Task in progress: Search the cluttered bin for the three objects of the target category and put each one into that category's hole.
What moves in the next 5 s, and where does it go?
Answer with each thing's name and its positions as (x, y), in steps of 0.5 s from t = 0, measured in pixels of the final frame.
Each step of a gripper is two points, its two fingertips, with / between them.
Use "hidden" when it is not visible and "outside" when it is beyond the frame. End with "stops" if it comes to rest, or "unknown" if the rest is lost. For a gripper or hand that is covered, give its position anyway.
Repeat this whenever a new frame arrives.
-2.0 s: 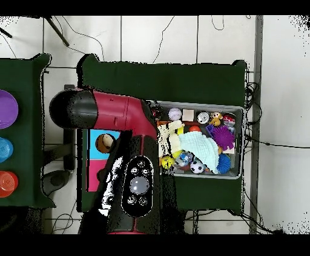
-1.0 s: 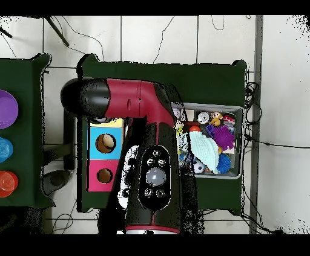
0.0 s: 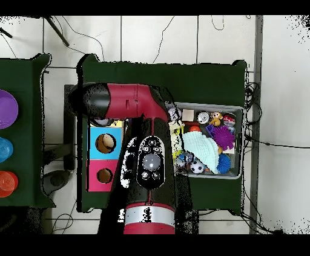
gripper: (120, 110)/(120, 110) (115, 110)/(115, 110) (110, 105)/(110, 105) stops

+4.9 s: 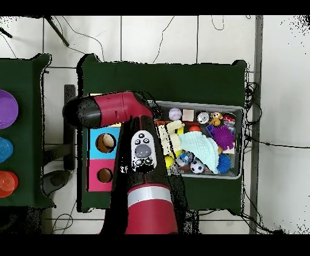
gripper: (109, 103)/(109, 103) (110, 103)/(110, 103) (110, 103)/(110, 103) (111, 104)/(111, 104) (114, 107)/(114, 107) (114, 107)/(114, 107) (112, 104)/(112, 104) (112, 104)/(112, 104) (112, 104)/(112, 104) (112, 105)/(112, 105) (109, 112)/(109, 112)

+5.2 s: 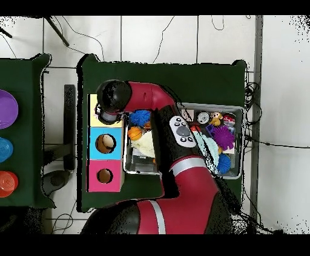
gripper: (108, 117)/(108, 117) (108, 117)/(108, 117) (107, 116)/(107, 116) (107, 114)/(107, 114) (104, 112)/(104, 112) (107, 107)/(107, 107) (112, 109)/(112, 109) (111, 106)/(111, 106) (105, 108)/(105, 108) (101, 107)/(101, 107) (101, 107)/(101, 107)

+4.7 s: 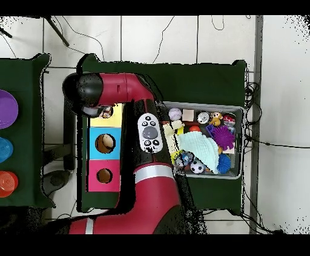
gripper: (101, 107)/(101, 107) (101, 106)/(101, 106) (101, 107)/(101, 107) (105, 107)/(105, 107) (112, 108)/(112, 108) (112, 109)/(112, 109) (112, 106)/(112, 106) (112, 107)/(112, 107) (110, 111)/(110, 111) (99, 119)/(99, 119) (89, 112)/(89, 112)

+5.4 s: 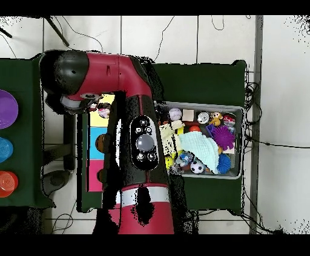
gripper: (85, 107)/(85, 107) (91, 103)/(91, 103) (92, 102)/(92, 102) (93, 99)/(93, 99) (102, 97)/(102, 97) (113, 97)/(113, 97) (116, 99)/(116, 99) (114, 101)/(114, 101) (111, 102)/(111, 102) (106, 100)/(106, 100) (106, 104)/(106, 104)

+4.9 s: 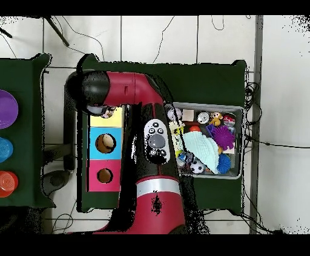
gripper: (106, 103)/(106, 103) (108, 107)/(108, 107) (108, 109)/(108, 109) (105, 108)/(105, 108) (100, 108)/(100, 108) (113, 104)/(113, 104) (119, 102)/(119, 102) (106, 108)/(106, 108) (99, 108)/(99, 108) (103, 108)/(103, 108) (105, 108)/(105, 108)

